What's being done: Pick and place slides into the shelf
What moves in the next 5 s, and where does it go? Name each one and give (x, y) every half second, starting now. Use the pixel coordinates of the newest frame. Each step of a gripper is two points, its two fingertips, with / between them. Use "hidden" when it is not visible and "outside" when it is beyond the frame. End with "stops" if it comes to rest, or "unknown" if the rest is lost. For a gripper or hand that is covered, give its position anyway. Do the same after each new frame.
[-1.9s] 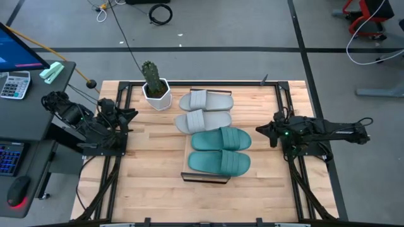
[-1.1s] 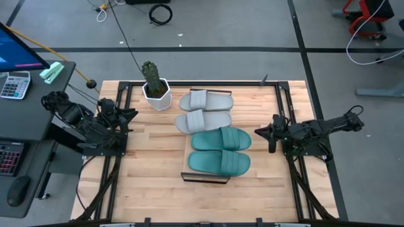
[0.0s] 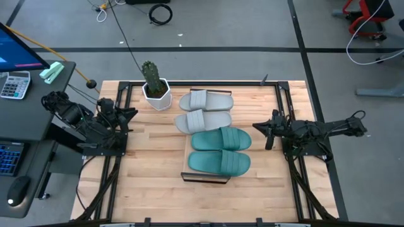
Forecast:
robot's left gripper: (135, 109)/(138, 111) (135, 108)/(138, 110) (135, 108)/(138, 110) (135, 109)/(138, 110) (136, 103)/(138, 106) (152, 122)/(153, 126) (159, 122)/(159, 127) (181, 120)/(180, 123) (186, 114)/(186, 115) (190, 112)/(190, 112) (157, 107)/(157, 107)

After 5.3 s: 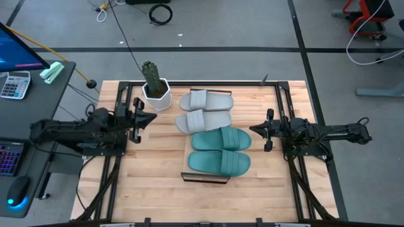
robot's left gripper: (156, 114)/(156, 114) (153, 119)/(153, 119) (153, 122)/(153, 122) (160, 130)/(160, 130) (161, 136)/(161, 137) stops

